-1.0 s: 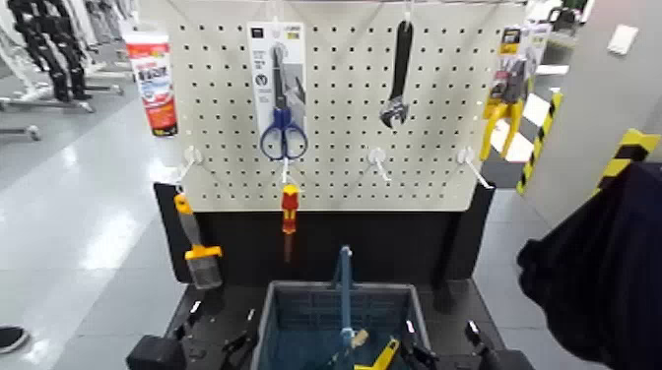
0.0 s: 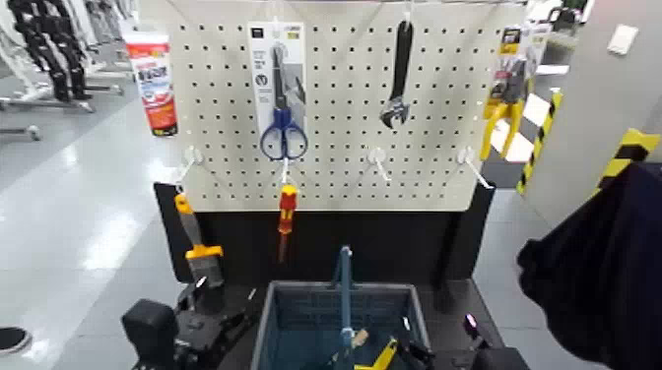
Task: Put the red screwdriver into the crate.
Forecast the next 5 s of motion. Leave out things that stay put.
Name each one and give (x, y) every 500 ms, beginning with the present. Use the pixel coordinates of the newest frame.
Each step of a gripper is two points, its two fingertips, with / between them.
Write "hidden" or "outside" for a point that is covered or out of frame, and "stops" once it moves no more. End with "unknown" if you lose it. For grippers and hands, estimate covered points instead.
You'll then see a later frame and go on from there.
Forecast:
red screwdriver: (286, 221) (286, 221) (288, 221) (288, 221) (287, 221) (288, 222) (291, 223) (291, 223) (292, 223) (300, 221) (298, 244)
robot's left gripper: (207, 285)/(255, 296) (224, 251)/(267, 267) (243, 226)/(281, 245) (259, 214)/(294, 235) (269, 208)/(301, 228) (283, 205)/(303, 219) (295, 210)/(301, 214) (295, 206)/(302, 210) (295, 210)/(302, 214) (304, 207)/(311, 212) (300, 218)/(308, 222)

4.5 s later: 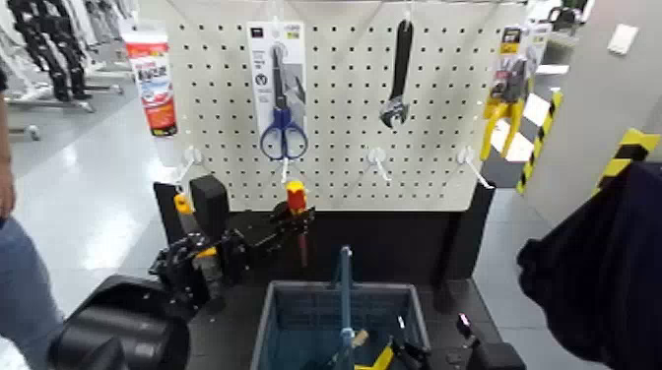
red screwdriver: (300, 221) (298, 244) (297, 266) (295, 288) (305, 306) (306, 333) (296, 358) (296, 357) (303, 357) stops
robot's left gripper: (304, 207)/(311, 212) (300, 218)/(308, 222) (294, 243)/(301, 246) (298, 271)/(304, 274) (307, 291)/(313, 293) (311, 295)/(322, 298) (293, 284)/(324, 294) (275, 264)/(314, 279) (241, 261)/(289, 278) (218, 275)/(273, 291) (186, 300)/(250, 308)

